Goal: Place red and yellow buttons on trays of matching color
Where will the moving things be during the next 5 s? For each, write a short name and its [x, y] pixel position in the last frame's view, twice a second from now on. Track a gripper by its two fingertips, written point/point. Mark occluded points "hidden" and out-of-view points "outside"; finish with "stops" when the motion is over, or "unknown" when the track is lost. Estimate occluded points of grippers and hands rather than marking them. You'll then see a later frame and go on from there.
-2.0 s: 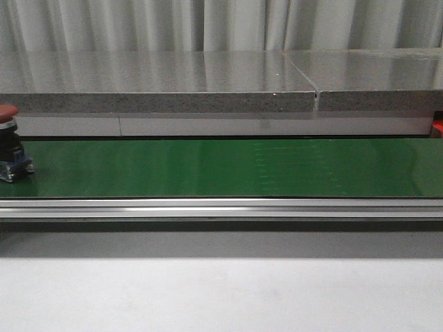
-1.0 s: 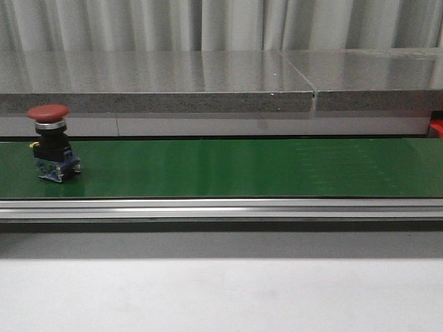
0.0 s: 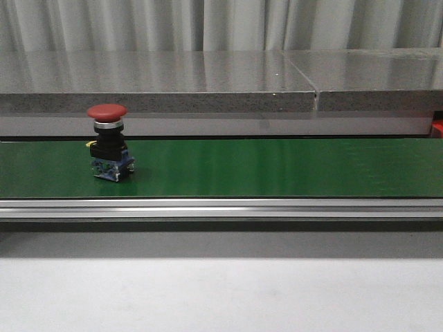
red mushroom push button: [110, 142] [134, 142] [161, 142] [188, 142] [216, 142] [244, 141] [270, 141] [296, 142] [323, 141] [351, 141] [379, 141]
yellow mushroom push button: hidden hidden hidden hidden hidden hidden [9, 139] [30, 139] [53, 139] [79, 139] [105, 138]
left gripper: outside outside outside outside [17, 62]/[3, 53] [6, 10]/[0, 3] outside outside outside outside outside

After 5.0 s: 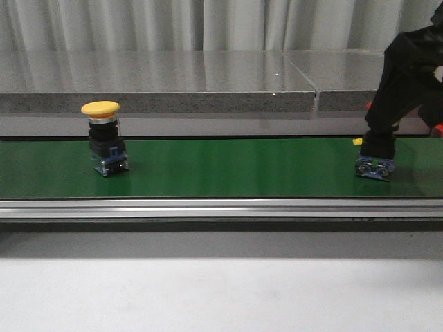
yellow mushroom push button: [105, 138] [130, 138] [155, 138] [180, 138] [206, 137] [230, 137] [255, 137] [279, 137] [305, 136] [333, 136] [359, 136]
right gripper: [374, 130]/[383, 125] outside outside outside outside outside outside outside outside [391, 113]/[385, 105] [352, 136]/[360, 130]

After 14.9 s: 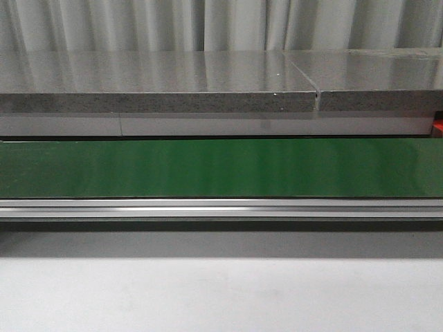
red mushroom push button: hidden hidden hidden hidden hidden hidden [0, 159] [6, 154] [17, 145] [44, 144] [72, 143]

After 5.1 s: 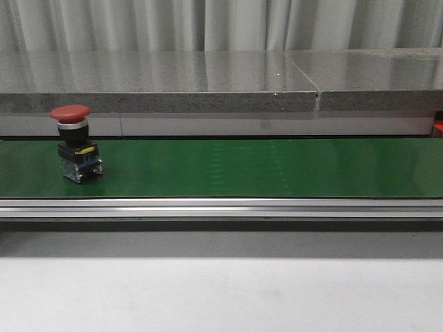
red mushroom push button: [77, 143] [105, 143] [130, 143] [155, 143] [182, 142] [208, 142] [234, 142] [261, 142] [288, 142] [317, 142] [336, 142]
yellow mushroom push button: hidden hidden hidden hidden hidden hidden [0, 143] [12, 139] [34, 139] [60, 138] [77, 138]

